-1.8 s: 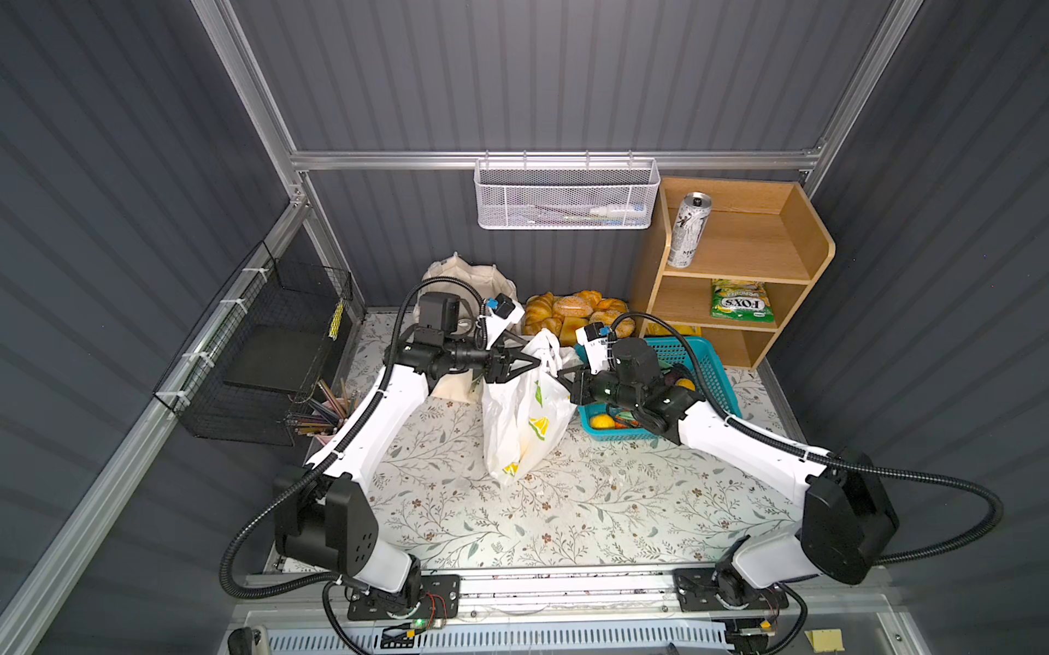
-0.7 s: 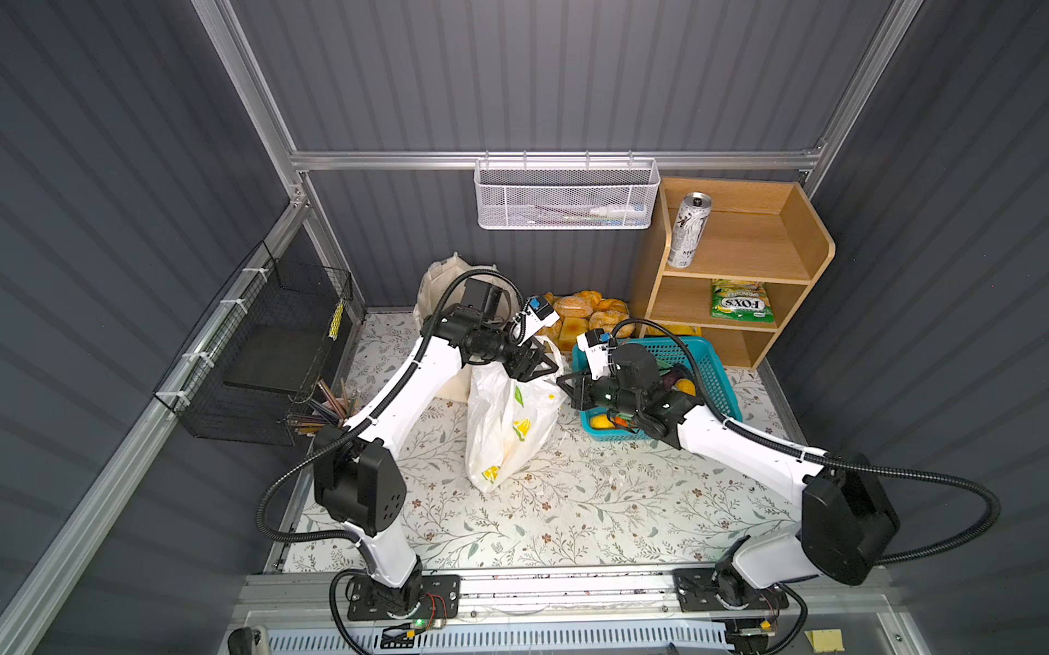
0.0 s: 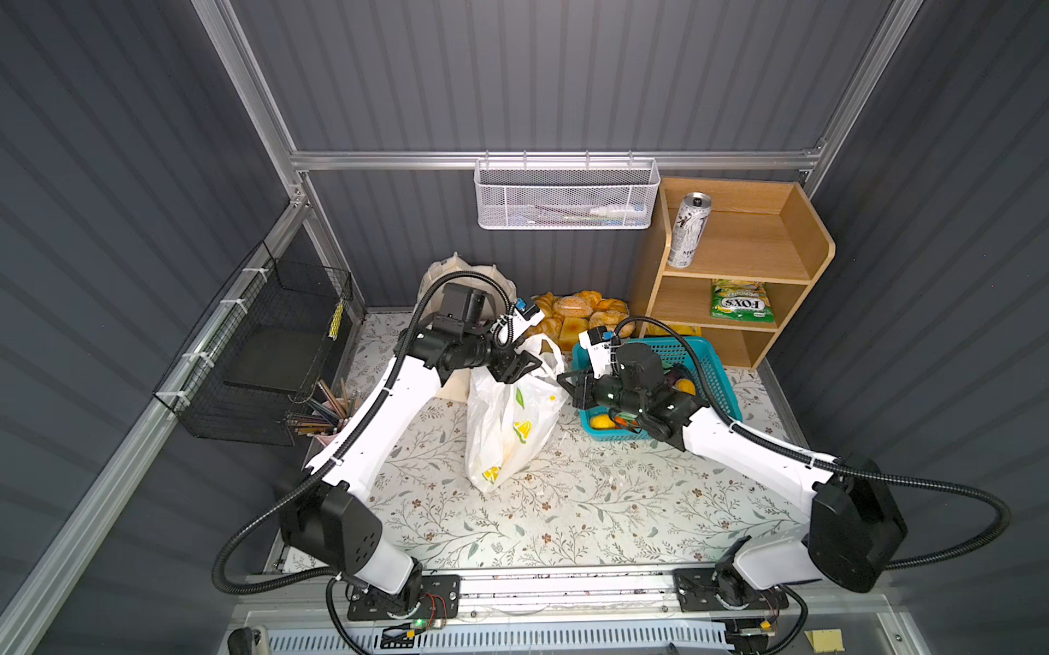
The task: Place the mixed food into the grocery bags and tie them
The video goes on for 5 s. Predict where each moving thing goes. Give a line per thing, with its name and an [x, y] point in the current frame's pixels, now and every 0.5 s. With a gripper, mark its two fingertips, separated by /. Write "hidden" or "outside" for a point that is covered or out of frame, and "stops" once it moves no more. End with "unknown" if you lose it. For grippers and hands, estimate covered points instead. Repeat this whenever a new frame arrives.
white lemon-print plastic bag: [511, 414] [510, 414] [511, 417] [515, 414] [525, 392] [533, 382] [534, 392] [533, 393] [536, 389] stops
robot's left gripper: [524, 344]/[540, 364] [529, 348]/[550, 379] [538, 360]/[546, 371] [544, 351]/[554, 365] [518, 300]/[552, 328] [518, 298]/[550, 330] [543, 298]/[569, 340] [550, 317]/[568, 338] [543, 329]/[561, 344] [541, 337]/[541, 337] [538, 336]/[539, 336]
robot's right gripper: [558, 378]/[559, 378] [557, 382]/[558, 381] [558, 386]/[559, 386] [566, 379]/[567, 379] [576, 341]/[577, 341] [582, 317]/[583, 316] [573, 337]/[574, 336] [569, 327]/[571, 326] [569, 323]/[570, 322] [563, 324]/[578, 316] [591, 308]/[619, 301]

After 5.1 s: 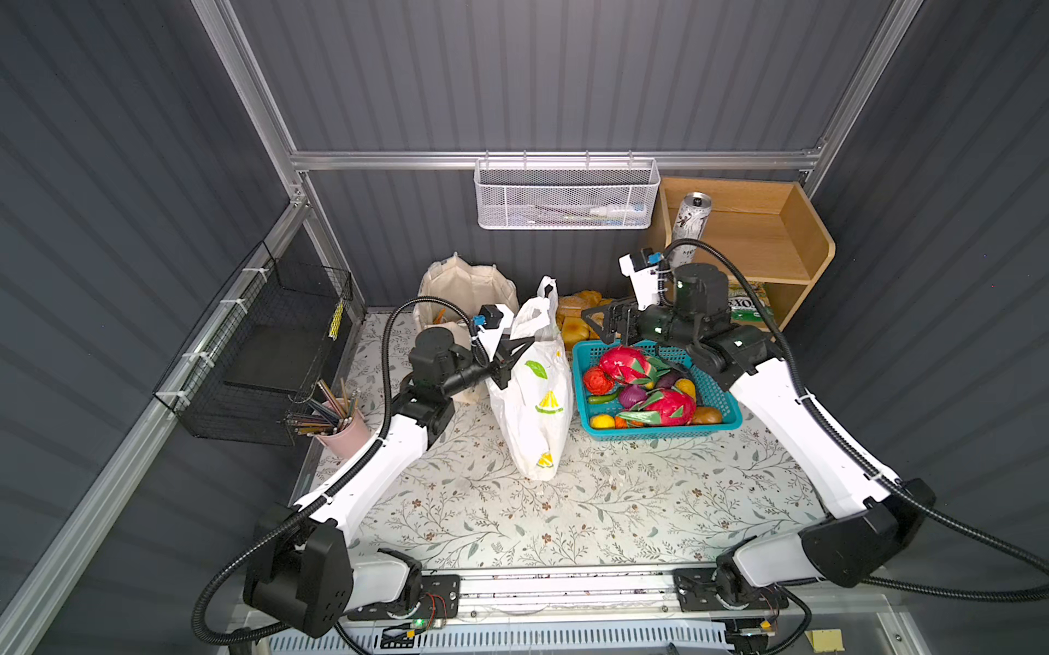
white lemon-print plastic bag: [534, 386] [538, 398] [538, 404] [539, 404] [534, 390] [513, 384] [526, 393] stops
robot's left gripper: [535, 340]/[535, 340] [545, 359]/[545, 359] [547, 362]/[547, 362] [547, 362]/[547, 362] [520, 346]/[520, 346] [488, 334]/[488, 334] [505, 341]/[505, 341] [523, 342]/[523, 342] [519, 354]/[520, 354] [535, 351]/[535, 352] [540, 359]/[541, 359]
robot's right gripper: [583, 314]/[611, 305] [557, 310]/[587, 301] [548, 301]/[577, 294] [546, 304]/[571, 300] [573, 296]/[575, 296] [565, 336]/[567, 335] [566, 329]/[567, 328] [559, 308]/[561, 308] [550, 340]/[552, 339] [536, 331]/[536, 330] [536, 339]/[537, 338]

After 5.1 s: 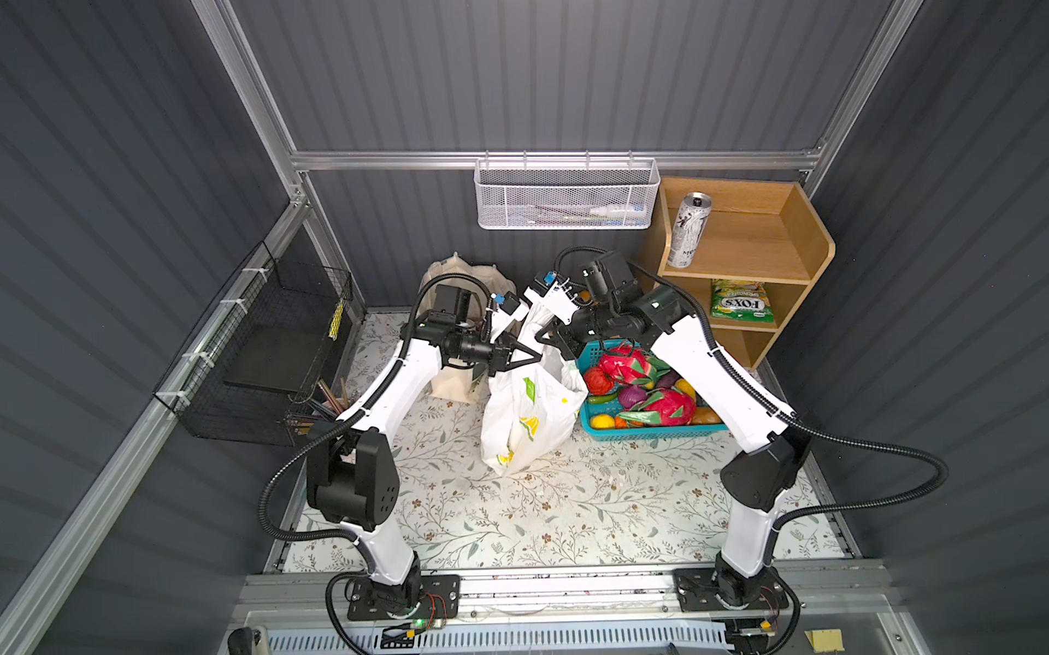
white lemon-print plastic bag: [531, 401] [531, 400] [534, 395] [539, 390] stops
robot's left gripper: [541, 358]/[541, 358] [542, 350]/[544, 354] [545, 354]/[546, 359] [547, 351]/[548, 357] [550, 343]/[550, 344] [550, 338]/[550, 338] [549, 343]/[549, 343] [551, 347]/[551, 347] [552, 351]/[552, 351] [543, 333]/[543, 333] [543, 336]/[543, 336]
robot's right gripper: [536, 339]/[537, 338] [529, 344]/[530, 343] [527, 342]/[528, 341] [524, 344]/[525, 343] [523, 331]/[524, 330] [514, 334]/[530, 322] [571, 284]/[592, 281] [541, 271]/[555, 275] [539, 283]/[539, 283] [565, 318]/[566, 318] [547, 354]/[548, 354]

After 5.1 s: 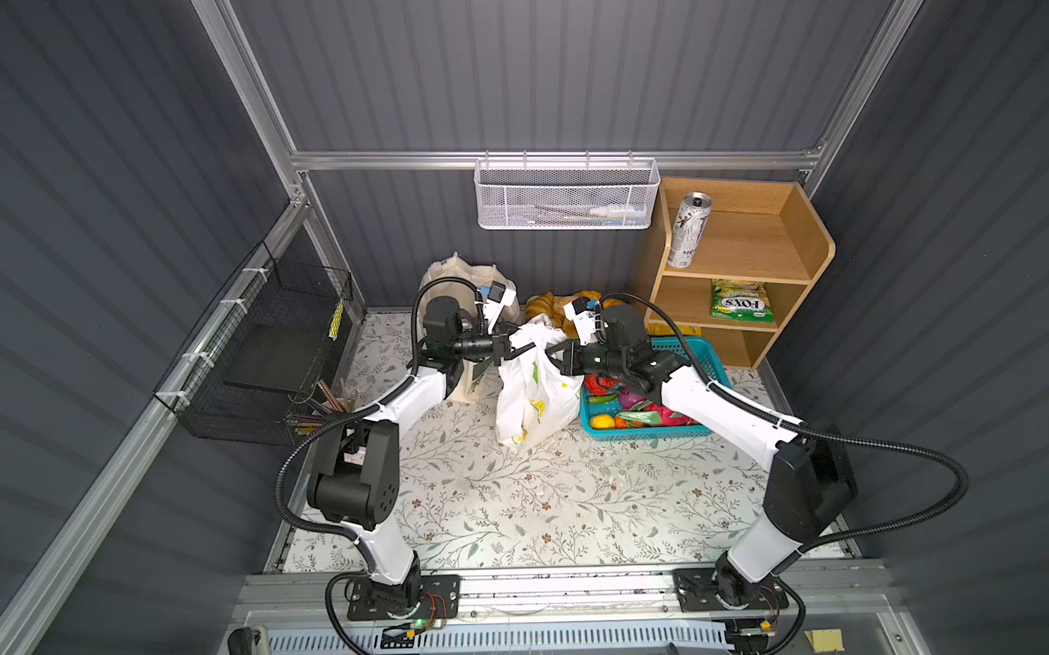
white lemon-print plastic bag: [536, 385] [535, 385] [519, 388] [515, 388] [512, 390] [517, 390] [522, 386] stops
robot's right gripper: [544, 354]/[546, 354] [545, 348]/[546, 348] [545, 346]/[547, 346] [535, 356]/[537, 356] [531, 358]/[532, 358] [530, 356]/[531, 356] [554, 339]/[555, 340] [562, 343]/[578, 349] [551, 341]/[563, 361] [531, 339]/[543, 361] [522, 326]/[534, 348]

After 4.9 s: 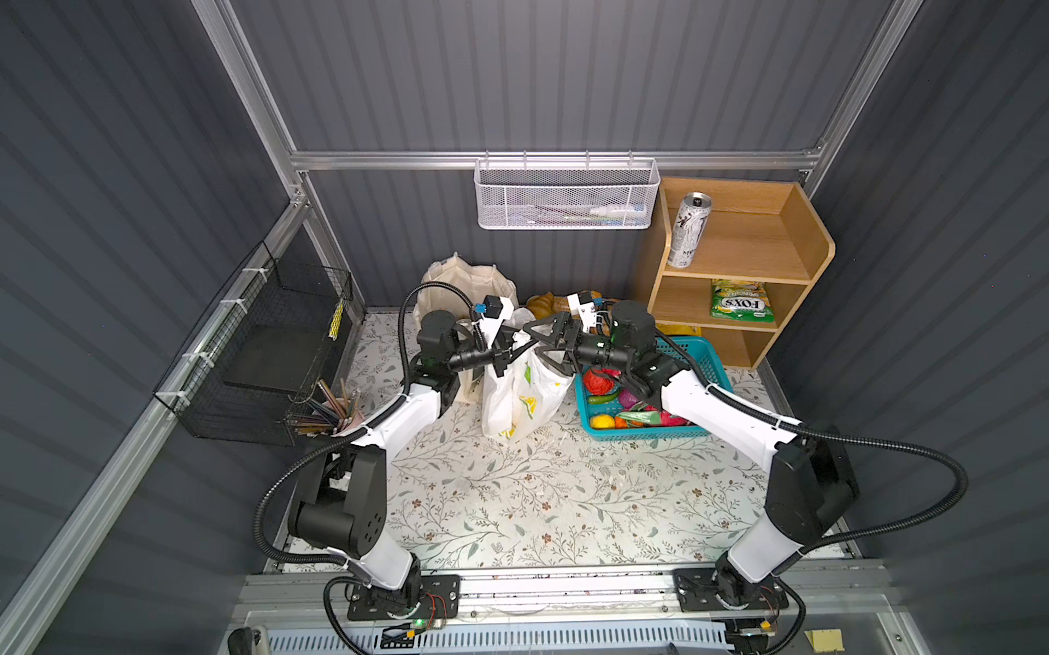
white lemon-print plastic bag: [526, 382] [524, 380] [522, 379] [525, 373] [530, 366] [538, 359] [533, 361] [526, 364] [531, 370] [541, 377] [533, 367]
robot's left gripper: [540, 337]/[540, 337] [544, 341]/[544, 341] [554, 359]/[554, 359] [554, 361]/[554, 362] [550, 358]/[553, 367] [517, 359]/[527, 373] [513, 331]/[525, 342] [523, 317]/[531, 323] [546, 323]/[547, 323] [538, 334]/[545, 338] [506, 318]/[514, 324]
robot's right gripper: [524, 328]/[536, 350] [519, 315]/[530, 336] [529, 324]/[535, 338] [533, 332]/[535, 338] [538, 334]/[538, 335] [550, 327]/[550, 327] [546, 334]/[546, 335] [542, 344]/[542, 344] [540, 346]/[540, 346] [542, 342]/[542, 343] [550, 347]/[550, 347]

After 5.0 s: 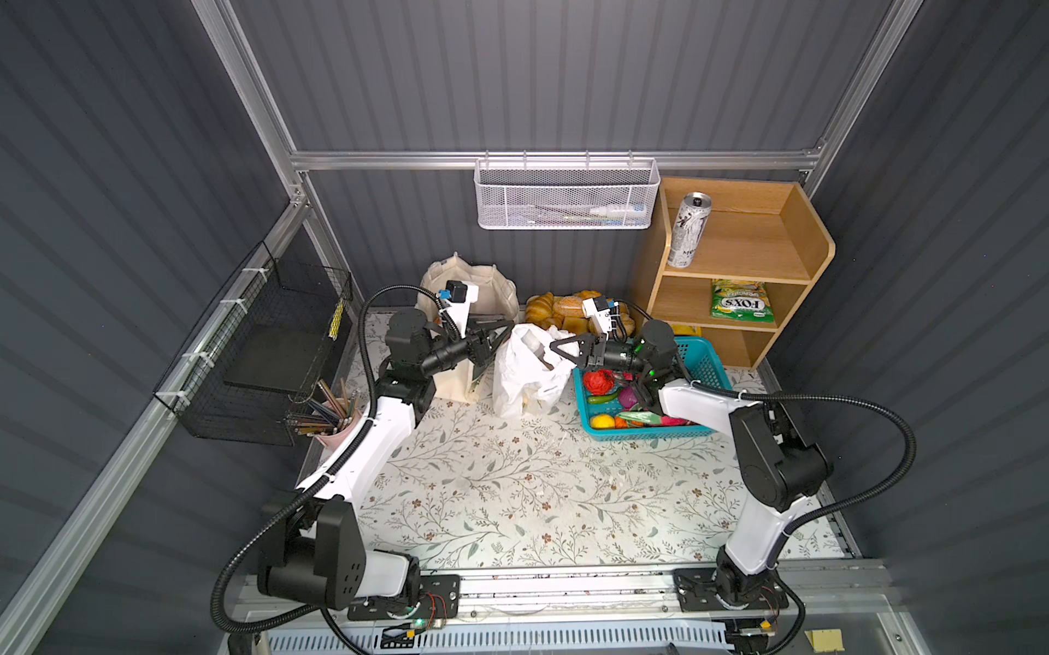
white lemon-print plastic bag: [533, 367] [533, 368] [538, 367] [540, 364] [541, 360] [541, 357] [539, 355] [538, 355] [542, 362] [549, 371] [554, 377]
robot's left gripper: [506, 318]/[514, 324] [545, 343]/[550, 348] [548, 354]/[552, 358] [551, 349]/[553, 352] [552, 347]/[552, 347] [545, 340]/[545, 340] [543, 340]/[543, 340] [543, 341]/[543, 341] [521, 315]/[521, 315] [498, 319]/[498, 319] [492, 345]/[492, 345]
robot's right gripper: [550, 347]/[550, 347] [550, 347]/[550, 347] [551, 346]/[551, 346] [552, 346]/[551, 346] [556, 341]/[554, 345] [583, 362]/[584, 372] [556, 367]/[558, 377] [547, 368]/[547, 369] [593, 377]/[593, 378] [628, 370]/[628, 370] [636, 381]/[636, 381]

